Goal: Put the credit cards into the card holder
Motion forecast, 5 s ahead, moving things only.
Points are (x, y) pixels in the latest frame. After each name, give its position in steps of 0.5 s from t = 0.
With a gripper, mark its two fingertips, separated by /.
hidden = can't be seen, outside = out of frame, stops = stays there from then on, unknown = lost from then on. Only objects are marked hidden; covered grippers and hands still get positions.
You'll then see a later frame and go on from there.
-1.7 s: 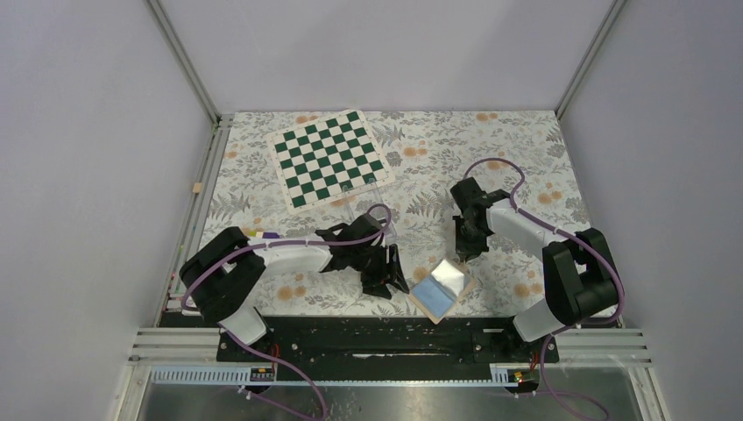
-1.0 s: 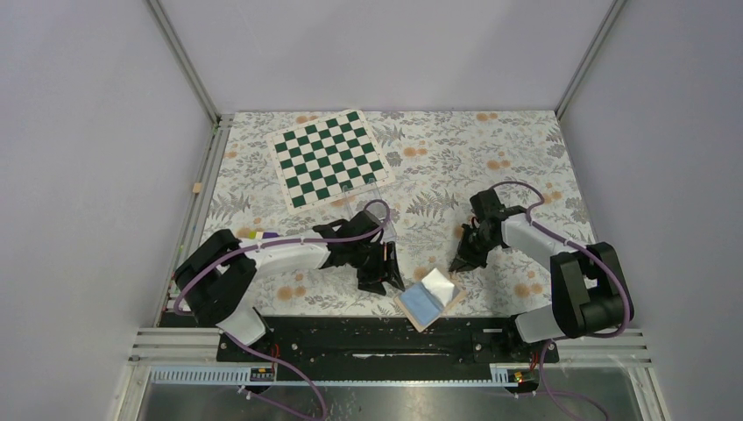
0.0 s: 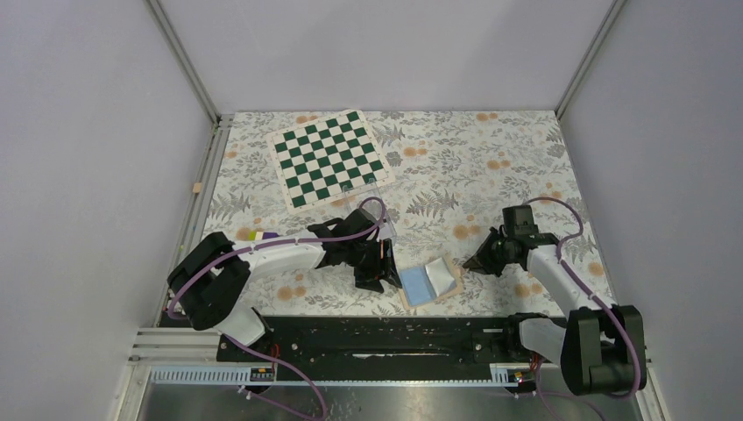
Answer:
clear plastic card box: (370, 217) (370, 217) (370, 217) (370, 217) (370, 217) (365, 218) (364, 223) (362, 227) stops
robot's left gripper: (384, 290)/(400, 285) (382, 287)/(398, 282) (351, 240)/(366, 231) (335, 216)/(351, 210) (342, 205)/(349, 202) (342, 207)/(345, 206) (344, 224)/(347, 223) (352, 240)/(358, 237) (363, 249)/(380, 242) (351, 220)/(364, 212) (353, 227)/(365, 220)
robot's right gripper: (465, 266)/(465, 266) (462, 276)/(472, 284) (458, 234)/(484, 250) (411, 233)/(439, 245) (379, 230)/(400, 243) (376, 228)/(387, 234) (391, 232)/(398, 234) (397, 232)/(405, 232) (386, 215)/(398, 213) (391, 206)/(392, 206) (380, 225)/(380, 225)

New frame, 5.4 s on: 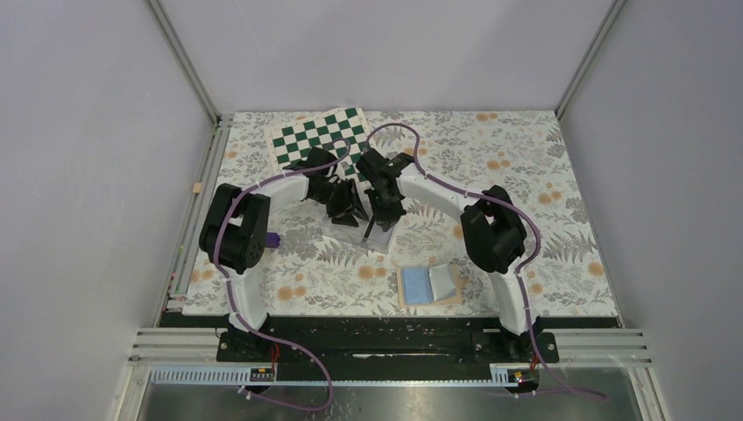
grey credit card with black stripe: (378, 234) (379, 235) (380, 235) (380, 235) (383, 236) (387, 237) (389, 235) (379, 219) (377, 206) (387, 211) (388, 213)
robot's left gripper: (359, 224)/(369, 220) (366, 228)/(373, 225) (369, 229)/(374, 227) (370, 227)/(374, 225) (373, 228)/(375, 227) (379, 234)/(381, 233) (385, 234)/(388, 233) (382, 231)/(382, 231) (377, 207)/(377, 207) (388, 214)/(388, 214) (389, 216)/(389, 216)
robot's right gripper: (385, 229)/(385, 229) (387, 233)/(387, 233) (386, 235)/(386, 235) (384, 237)/(384, 237) (384, 238)/(384, 238) (385, 236)/(385, 236) (390, 218)/(390, 218) (392, 217)/(417, 216) (399, 218)/(425, 220) (392, 217)/(397, 221) (391, 214)/(392, 217)

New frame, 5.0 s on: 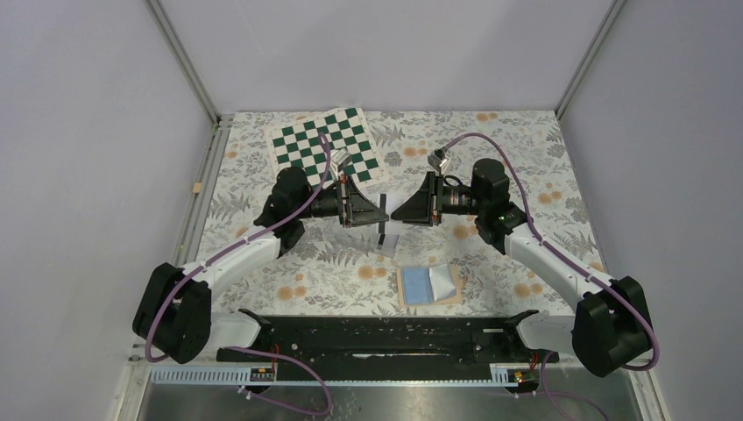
grey credit card with black stripe: (388, 213) (391, 220) (418, 247) (438, 268) (439, 271) (435, 275) (434, 277) (433, 278) stops
robot's left gripper: (389, 216)/(389, 216) (385, 225)/(388, 219) (369, 253)/(382, 248) (380, 279)/(387, 277) (391, 278)/(394, 277) (394, 277)/(395, 277) (395, 276)/(396, 276) (396, 277)/(396, 277) (397, 277)/(397, 277) (395, 278)/(396, 278) (391, 281)/(391, 281)
robot's right gripper: (392, 215)/(392, 217) (396, 222)/(396, 222) (422, 249)/(422, 249) (440, 271)/(440, 271) (439, 273)/(439, 273) (435, 272)/(435, 272) (431, 277)/(431, 277) (433, 279)/(433, 279) (430, 280)/(430, 280) (430, 279)/(430, 279) (423, 276)/(423, 276)

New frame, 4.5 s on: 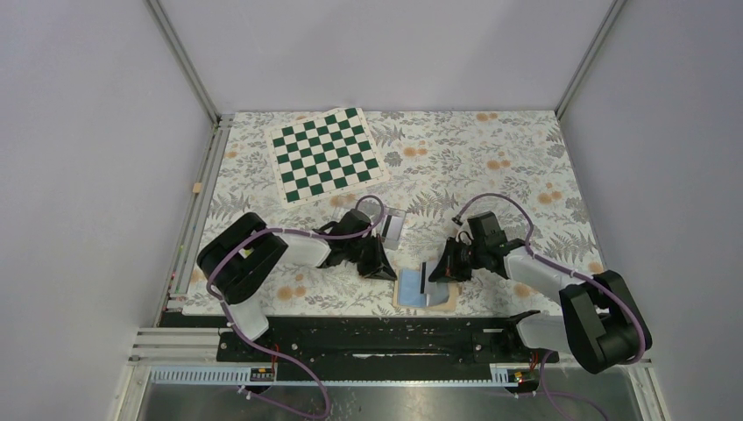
grey credit card with black stripe: (431, 279) (429, 282) (428, 285) (425, 286) (428, 287) (426, 288) (427, 289) (421, 290) (414, 289) (407, 288) (406, 288)
robot's left gripper: (395, 278)/(396, 278) (391, 281)/(391, 281) (391, 281)/(391, 281) (391, 281)/(391, 281) (391, 281)/(391, 281) (392, 281)/(392, 281) (392, 281)/(393, 281) (392, 281)/(393, 281) (392, 281)/(392, 281) (385, 282)/(386, 282) (378, 288)/(389, 284)
robot's right gripper: (430, 279)/(430, 279) (423, 277)/(423, 277) (426, 287)/(426, 287) (424, 288)/(424, 288) (429, 289)/(429, 289) (424, 291)/(424, 291) (426, 290)/(435, 295) (419, 292)/(427, 296) (410, 294)/(419, 296) (400, 286)/(411, 288) (404, 284)/(422, 285)

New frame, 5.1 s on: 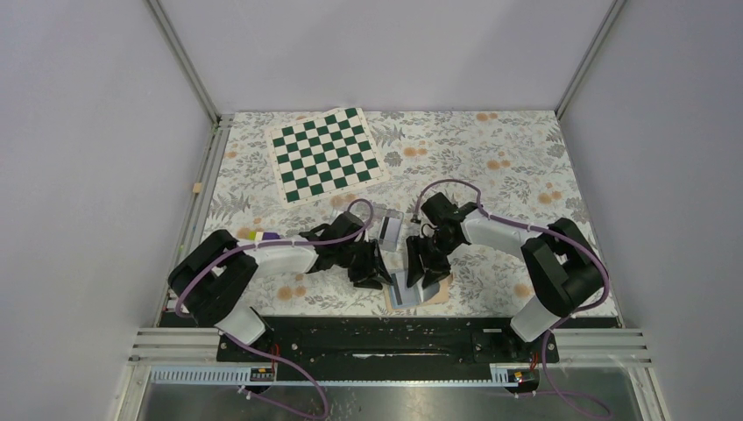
grey credit card with black stripe: (406, 287) (406, 287) (406, 287) (407, 287) (410, 286) (411, 286) (413, 283) (415, 283) (421, 284) (430, 286) hidden
robot's left gripper: (383, 286)/(392, 283) (390, 284)/(395, 282) (390, 286)/(395, 284) (394, 287)/(398, 285) (397, 287)/(399, 286) (398, 286)/(402, 284) (402, 280)/(406, 278) (407, 283)/(410, 281) (408, 280)/(412, 279) (421, 283)/(426, 282) (434, 286)/(445, 281)
robot's right gripper: (408, 285)/(422, 286) (422, 294)/(423, 294) (423, 296)/(423, 296) (422, 296)/(422, 296) (422, 296)/(422, 296) (422, 296)/(422, 296) (422, 297)/(422, 297) (421, 293)/(426, 293) (417, 289)/(435, 289) (432, 283)/(450, 283) (446, 278)/(466, 280)

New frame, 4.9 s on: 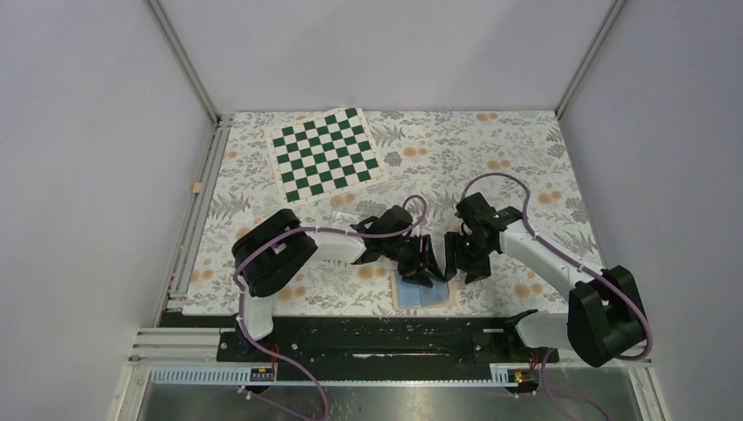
robot's left gripper: (434, 284)/(444, 280) (444, 285)/(455, 279) (418, 256)/(438, 253) (364, 214)/(381, 208) (372, 218)/(381, 215) (379, 228)/(382, 227) stops
robot's right gripper: (445, 279)/(465, 281) (446, 269)/(467, 270) (441, 261)/(459, 262) (418, 244)/(432, 246) (396, 228)/(407, 231) (399, 233)/(404, 234) stops

